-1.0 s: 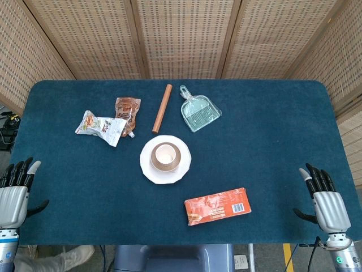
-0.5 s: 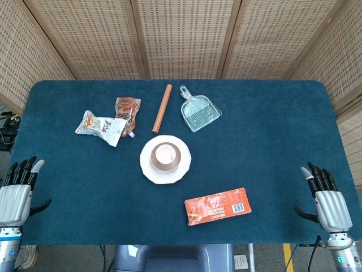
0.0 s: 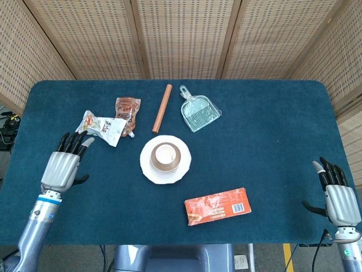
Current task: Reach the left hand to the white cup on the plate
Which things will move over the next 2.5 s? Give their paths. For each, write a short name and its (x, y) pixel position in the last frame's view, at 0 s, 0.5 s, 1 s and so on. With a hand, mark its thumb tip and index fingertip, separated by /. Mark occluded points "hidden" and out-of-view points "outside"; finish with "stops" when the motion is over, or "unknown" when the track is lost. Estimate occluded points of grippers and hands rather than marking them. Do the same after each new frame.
small white cup: (165, 154) (165, 154) (165, 154) (166, 155) (159, 144) (120, 159)
left robot hand: (88, 176)/(93, 139) (131, 168)/(145, 137) (155, 165)/(167, 139) (161, 161)/(170, 141) (152, 151)/(161, 133) (115, 165)/(122, 147)
right robot hand: (303, 202)/(314, 162) (314, 197)/(329, 158) (321, 195)/(339, 157) (324, 194)/(343, 156) (322, 195)/(341, 156) (318, 196)/(335, 157)

